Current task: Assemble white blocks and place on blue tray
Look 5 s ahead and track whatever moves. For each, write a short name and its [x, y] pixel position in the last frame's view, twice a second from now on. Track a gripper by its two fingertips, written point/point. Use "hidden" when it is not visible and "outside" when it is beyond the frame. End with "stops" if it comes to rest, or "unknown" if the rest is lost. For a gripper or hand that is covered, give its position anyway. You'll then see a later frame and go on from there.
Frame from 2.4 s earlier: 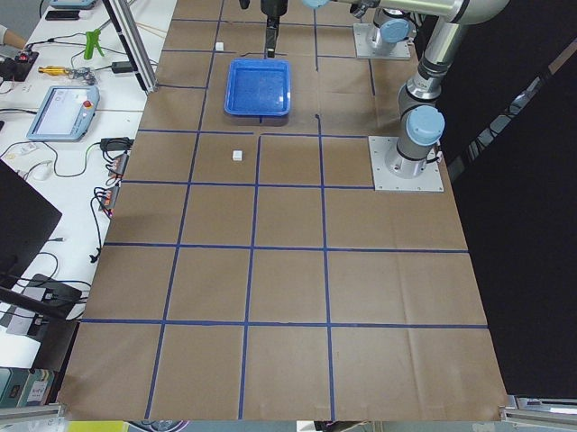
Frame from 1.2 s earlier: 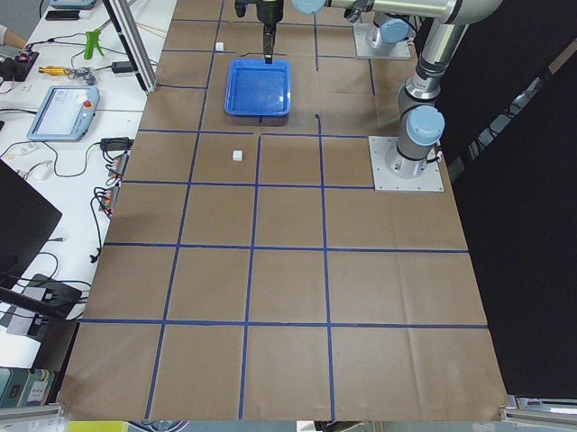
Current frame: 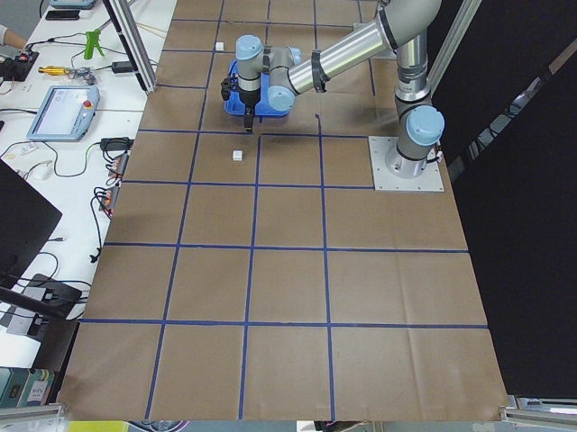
white block: [237, 156] [237, 156] [237, 156] [237, 155] [236, 153] [236, 147] [244, 122] [253, 97] [259, 97] stops
robot's left gripper: [250, 131]/[253, 115] [243, 155]/[246, 138] [238, 160]/[241, 143] [238, 162]/[241, 146] [238, 161]/[241, 151] [236, 153]/[238, 146] [239, 118]/[245, 113] [249, 100]/[257, 99] [257, 99]/[264, 98] stops
robot's right gripper: outside outside outside [226, 15]/[207, 16] [230, 28]/[211, 29] [229, 37]/[211, 37] [229, 43]/[211, 42] [230, 45]/[213, 45] [228, 47]/[216, 47] [225, 48]/[218, 47] [223, 42]/[216, 42]

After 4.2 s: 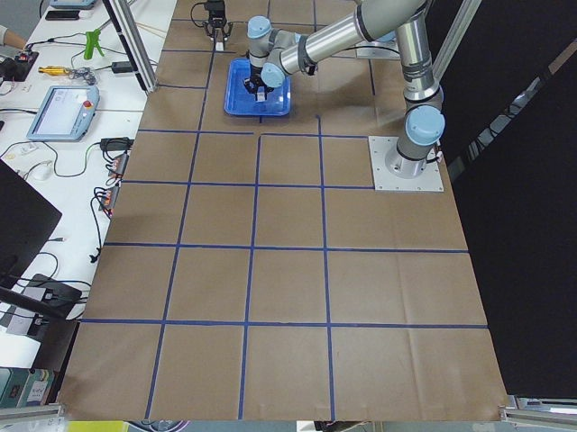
white block: [219, 46] [217, 40] [215, 33] [218, 29] [227, 32] [237, 43] [245, 54] [252, 66] [258, 78] [262, 87] [261, 89]
robot's left gripper: [258, 100]/[266, 99] [258, 102]/[266, 101] [257, 102]/[268, 101] [253, 94]/[268, 93] [250, 69]/[268, 69] [250, 51]/[271, 46] [254, 60]/[268, 47] [264, 69]/[270, 53] stops
robot's right gripper: [227, 48]/[217, 48] [225, 47]/[218, 47] [222, 38]/[215, 38] [224, 31]/[217, 30] [234, 29]/[227, 29] [245, 37]/[237, 37] [254, 63]/[247, 62] [268, 82]/[260, 80] [269, 88]/[262, 87] stops

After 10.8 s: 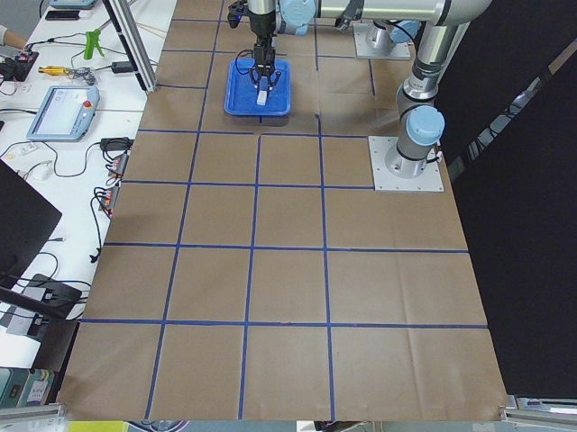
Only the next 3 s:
robot's left gripper: [263, 72]/[268, 55] [263, 72]/[268, 55] [261, 66]/[266, 49] [267, 57]/[273, 41] [278, 52]/[284, 35] stops
robot's right gripper: [268, 97]/[260, 96] [271, 97]/[258, 95] [270, 90]/[250, 87] [266, 64]/[248, 59] [262, 32]/[252, 22] [268, 5]/outside outside

